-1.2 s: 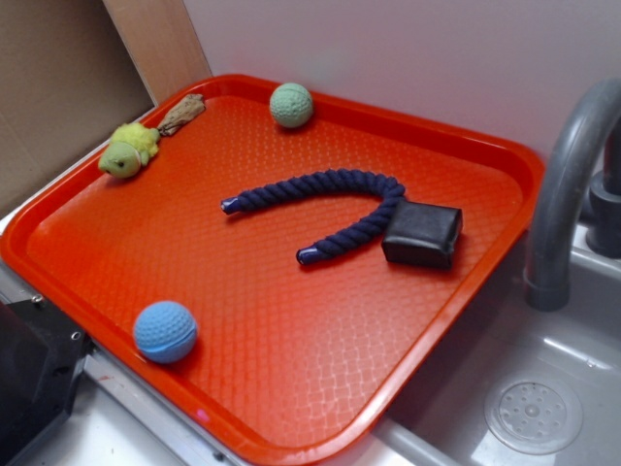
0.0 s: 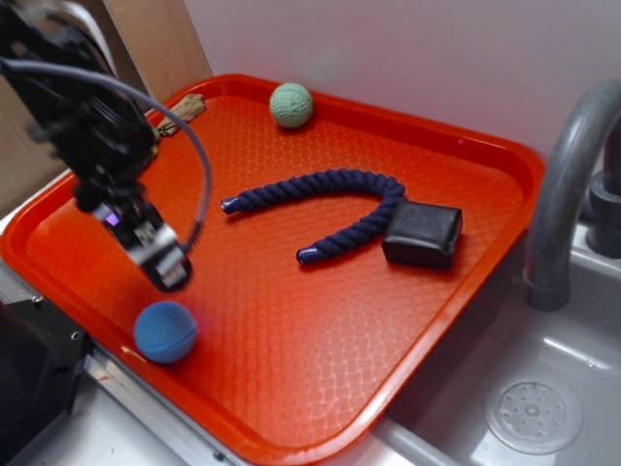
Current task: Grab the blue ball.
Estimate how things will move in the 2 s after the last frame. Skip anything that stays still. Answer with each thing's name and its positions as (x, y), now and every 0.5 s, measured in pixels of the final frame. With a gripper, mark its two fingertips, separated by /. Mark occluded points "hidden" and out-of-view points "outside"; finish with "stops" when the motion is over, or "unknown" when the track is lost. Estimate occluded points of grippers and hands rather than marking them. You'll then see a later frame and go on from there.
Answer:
blue ball: (166, 332) (165, 333) (165, 335) (155, 334) (83, 195)
robot's right gripper: (139, 228)/(173, 260) (198, 284)/(219, 319) (182, 312)/(197, 361) (184, 344)/(197, 383) (103, 189)/(121, 207)

